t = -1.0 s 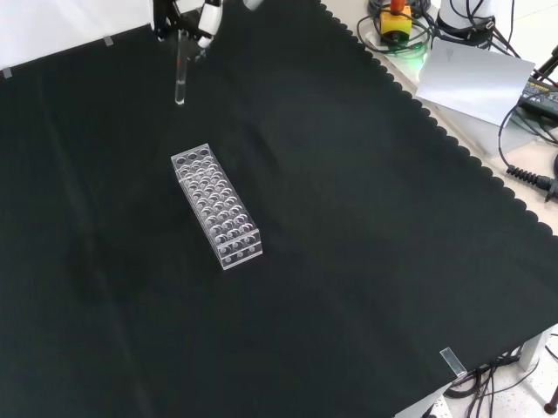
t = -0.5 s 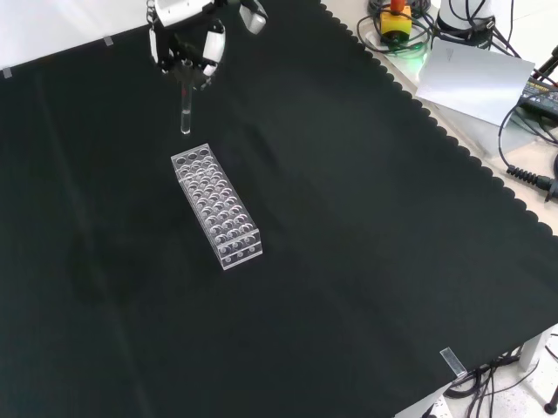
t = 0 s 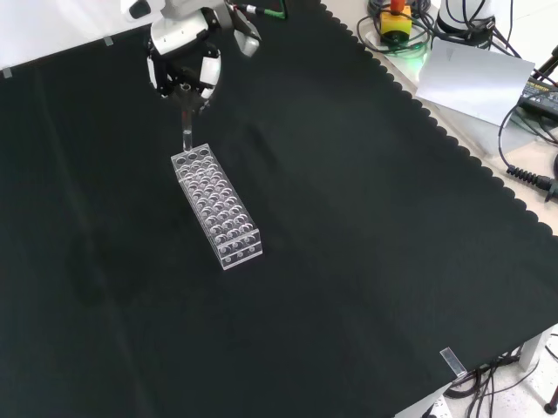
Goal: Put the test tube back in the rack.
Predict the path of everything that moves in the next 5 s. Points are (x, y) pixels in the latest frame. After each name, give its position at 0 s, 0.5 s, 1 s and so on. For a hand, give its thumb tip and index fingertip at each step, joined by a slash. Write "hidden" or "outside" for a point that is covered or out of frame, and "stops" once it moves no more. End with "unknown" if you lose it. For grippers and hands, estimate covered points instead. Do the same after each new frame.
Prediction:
clear test tube: (187, 119) (180, 132) (182, 136) (183, 138) (184, 142) (185, 145) (180, 151) (184, 154) (188, 158) (192, 161) (189, 162)
black and white robot hand: (193, 95)/(179, 92) (187, 110)/(172, 107) (187, 115)/(173, 112) (188, 118)/(173, 115) (189, 122)/(174, 118) (190, 125)/(176, 121) (184, 132)/(170, 129) (188, 138)/(174, 134) (193, 144)/(179, 140) (197, 150)/(183, 145) (197, 149)/(178, 147)

